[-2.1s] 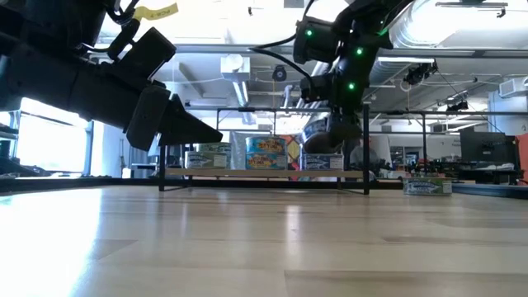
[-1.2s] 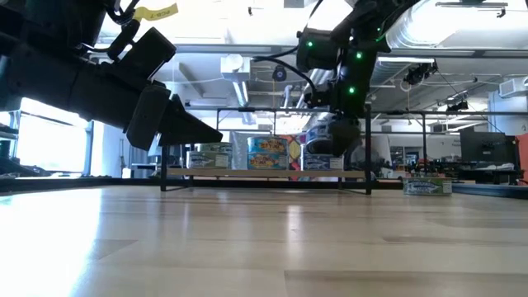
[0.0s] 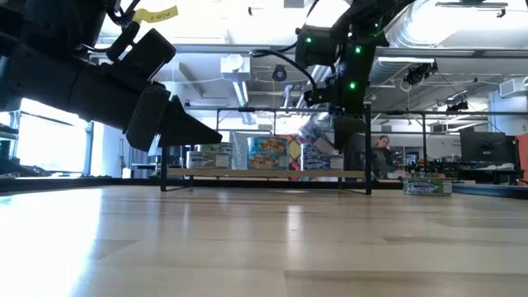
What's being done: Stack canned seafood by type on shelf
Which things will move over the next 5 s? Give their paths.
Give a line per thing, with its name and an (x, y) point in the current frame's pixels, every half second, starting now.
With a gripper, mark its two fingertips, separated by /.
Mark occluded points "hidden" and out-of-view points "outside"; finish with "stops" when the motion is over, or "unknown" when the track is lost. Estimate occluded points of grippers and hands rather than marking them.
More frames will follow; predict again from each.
dark blue tuna can: (320, 134) (323, 147) stops
green tuna can: (427, 186) (427, 186) (427, 186) (427, 186) (427, 186) (424, 189) (420, 191) (326, 190) (232, 189) (200, 190) (203, 187)
robot's left gripper: (220, 141)/(220, 141) (220, 141)/(220, 141) (218, 147)/(218, 147) (219, 146)/(219, 146) (222, 144)/(222, 144) (223, 142)/(223, 142) (258, 74)/(258, 74) (238, 63)/(238, 63) (178, 125)/(177, 125) (203, 185)/(195, 199) (201, 194)/(200, 195)
robot's right gripper: (338, 149)/(338, 146) (337, 133)/(337, 132) (366, 79)/(364, 79) (448, 146)/(450, 146) (426, 165)/(429, 165) (435, 186)/(436, 185) (438, 190)/(438, 190) (291, 180)/(291, 180) (237, 86)/(237, 86) (284, 138)/(284, 138) (283, 135)/(283, 135)

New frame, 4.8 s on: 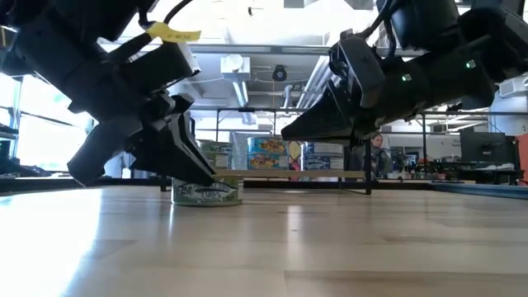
green tuna can: (207, 191) (198, 181) (195, 133) (213, 128) (210, 141) (207, 144) (204, 140) (203, 144) stops
robot's left gripper: (200, 200)/(197, 204) (196, 169)/(196, 169) (197, 118)/(197, 118) (216, 113)/(216, 113) (216, 136)/(216, 136) (213, 140)/(213, 140) (211, 129)/(211, 129) (212, 128)/(213, 131) (210, 89)/(212, 91) (228, 96)/(228, 96) (223, 137)/(223, 137)
robot's right gripper: (283, 135)/(283, 135) (283, 135)/(283, 135) (283, 137)/(283, 137) (283, 138)/(283, 138) (286, 142)/(286, 142) (285, 141)/(285, 141) (285, 141)/(285, 141) (285, 141)/(285, 141) (292, 129)/(292, 129) (314, 75)/(314, 75) (312, 88)/(312, 88)

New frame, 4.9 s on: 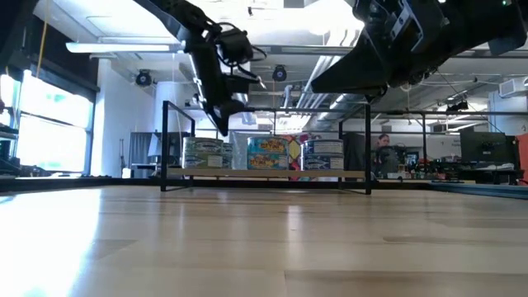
robot's left gripper: (225, 134)/(225, 134) (217, 141)/(217, 141) (217, 145)/(217, 145) (226, 121)/(226, 121) (195, 134)/(195, 134) (212, 137)/(212, 137) (202, 144)/(202, 144) (209, 139)/(209, 139) (232, 102)/(232, 102) (268, 131)/(268, 131) (278, 143)/(278, 143)
robot's right gripper: (312, 88)/(312, 88) (313, 89)/(313, 89) (314, 92)/(314, 92) (314, 94)/(314, 94) (315, 97)/(315, 97) (315, 96)/(315, 96) (315, 96)/(315, 96) (315, 96)/(315, 96) (344, 64)/(344, 64) (358, 50)/(358, 50) (357, 54)/(357, 54)

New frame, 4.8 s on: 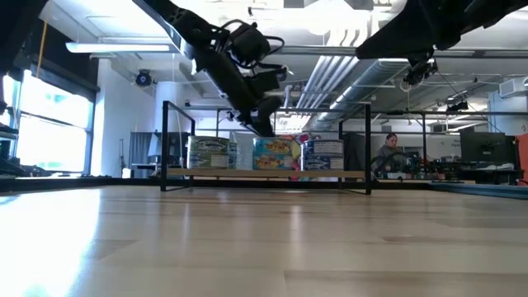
robot's left gripper: (272, 145)/(272, 145) (277, 135)/(277, 135) (278, 138)/(278, 138) (267, 142)/(267, 142) (276, 116)/(276, 116) (249, 135)/(249, 135) (175, 107)/(175, 107) (156, 112)/(156, 112) (157, 110)/(157, 110) stops
robot's right gripper: (357, 53)/(357, 53) (357, 54)/(357, 54) (359, 64)/(359, 64) (359, 64)/(359, 64) (360, 57)/(360, 57) (321, 96)/(321, 96) (305, 129)/(305, 129) (327, 138)/(327, 138) (344, 136)/(344, 136) (329, 137)/(329, 137) (323, 145)/(323, 145)

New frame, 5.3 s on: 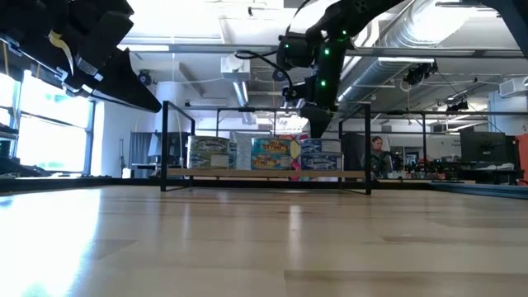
robot's left gripper: (160, 108)/(160, 108) (160, 108)/(160, 108) (161, 108)/(161, 108) (160, 107)/(160, 107) (176, 99)/(176, 99) (223, 83)/(223, 83) (219, 83)/(219, 83) (212, 85)/(212, 85) (157, 77)/(157, 77) (141, 68)/(141, 68) (134, 72)/(134, 72)
robot's right gripper: (316, 144)/(316, 144) (313, 127)/(313, 127) (338, 141)/(338, 141) (315, 115)/(315, 115) (336, 72)/(336, 72) (368, 51)/(368, 51) (421, 38)/(421, 38) (455, 40)/(455, 40) (473, 51)/(473, 51) (477, 50)/(477, 50) (467, 54)/(467, 54)

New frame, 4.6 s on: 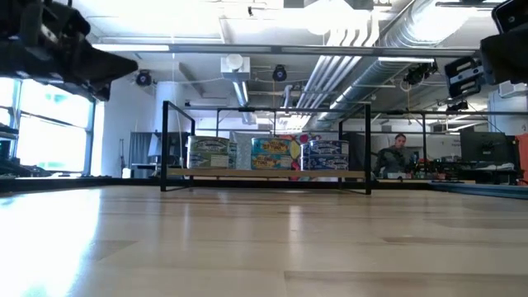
robot's right gripper: (483, 47)/(483, 47) (450, 64)/(450, 64) (416, 77)/(416, 77) stops

